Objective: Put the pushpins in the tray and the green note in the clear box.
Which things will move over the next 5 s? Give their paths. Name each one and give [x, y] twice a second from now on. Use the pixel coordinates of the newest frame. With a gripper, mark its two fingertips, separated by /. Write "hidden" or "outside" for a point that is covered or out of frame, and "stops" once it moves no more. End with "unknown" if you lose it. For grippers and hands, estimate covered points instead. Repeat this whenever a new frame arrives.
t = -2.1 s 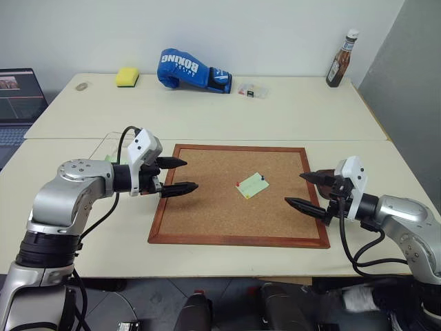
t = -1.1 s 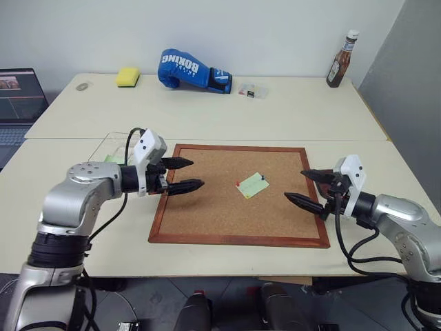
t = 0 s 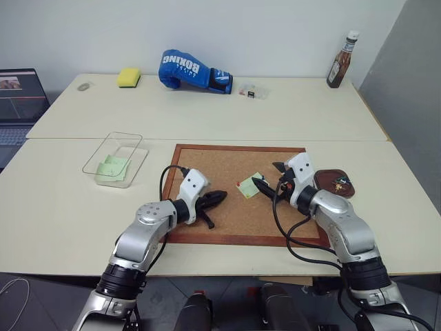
blue pushpin: [263, 178] [264, 179] [264, 177] [263, 177] [263, 177] [263, 177] [263, 177] [263, 174] [268, 167] [280, 161] hidden
right gripper: [272, 163]/[252, 178] [267, 168]/[247, 182] [262, 170]/[254, 177] [261, 169]/[257, 172] [263, 165]/[255, 172] [261, 169]/[256, 173] [260, 172]/[258, 174] [260, 169]/[259, 171] [266, 163]/[264, 165] [289, 159]/[287, 161] [331, 171]/[328, 173]

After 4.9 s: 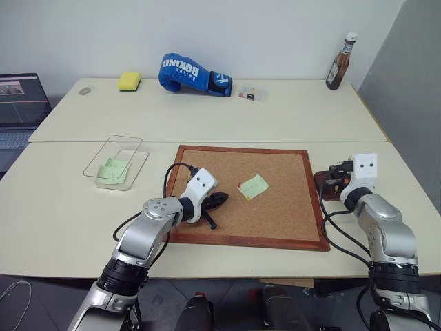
yellow pushpin: [248, 198] [248, 198] [248, 198] [248, 198] [247, 198] [246, 198] [244, 196] [247, 182] [274, 163] hidden [314, 178]
right gripper: [331, 170]/[329, 172] [328, 175]/[325, 177] [336, 171]/[315, 174] [310, 164]/[287, 177] [261, 179]/[246, 199] [246, 190]/[238, 202] [241, 193]/[240, 196] [244, 179]/[243, 181] [285, 161]/[283, 163] [326, 166]/[317, 169] [330, 164]/[310, 168]

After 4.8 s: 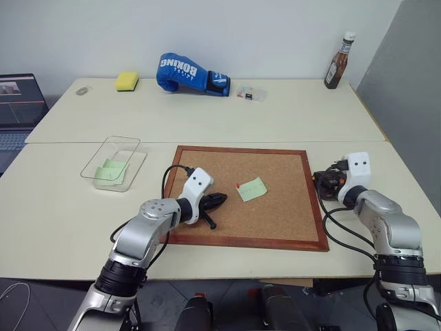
green paper note: [252, 190] [252, 190] [253, 189] [251, 189] hidden [249, 185] [258, 159] [257, 158] [256, 156] stops
red pushpin: [238, 185] [238, 185] [239, 185] [237, 185] [237, 184] [235, 179] [247, 145] [246, 142] stops
left gripper: [227, 195]/[227, 197] [227, 195]/[227, 197] [228, 194]/[228, 197] [226, 193]/[226, 196] [227, 193]/[227, 196] [226, 194]/[226, 196] [226, 194]/[226, 196] [235, 179]/[236, 182] [245, 165]/[246, 167] [252, 154]/[254, 157] [249, 154]/[250, 157]
right gripper: [332, 170]/[314, 174] [328, 157]/[304, 159] [249, 176]/[234, 197] [236, 178]/[225, 192] [233, 180]/[230, 183] [233, 175]/[232, 177] [245, 141]/[243, 143] [244, 138]/[242, 140] stops

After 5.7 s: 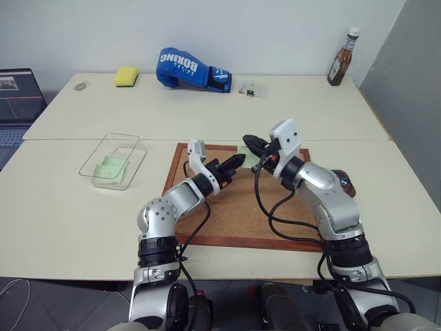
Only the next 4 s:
green paper note: [249, 157] [262, 172] [289, 184] [292, 189] [292, 189] [292, 188] [261, 164] [149, 112] [122, 139]
red pushpin: [246, 140] [287, 145] hidden hidden hidden hidden hidden hidden hidden
left gripper: [245, 154]/[245, 157] [256, 166]/[257, 169] [283, 175]/[285, 179] [286, 179]/[289, 183] [286, 179]/[289, 183] [286, 178]/[289, 182] [254, 157]/[256, 160] [143, 107]/[145, 110] [123, 136]/[126, 138]
right gripper: [244, 136]/[243, 138] [286, 141]/[285, 143] [337, 168]/[334, 170] [333, 174]/[330, 175] [342, 170]/[319, 173] [344, 170]/[322, 175] [338, 154]/[312, 160] [271, 124]/[249, 145] [263, 129]/[242, 149]

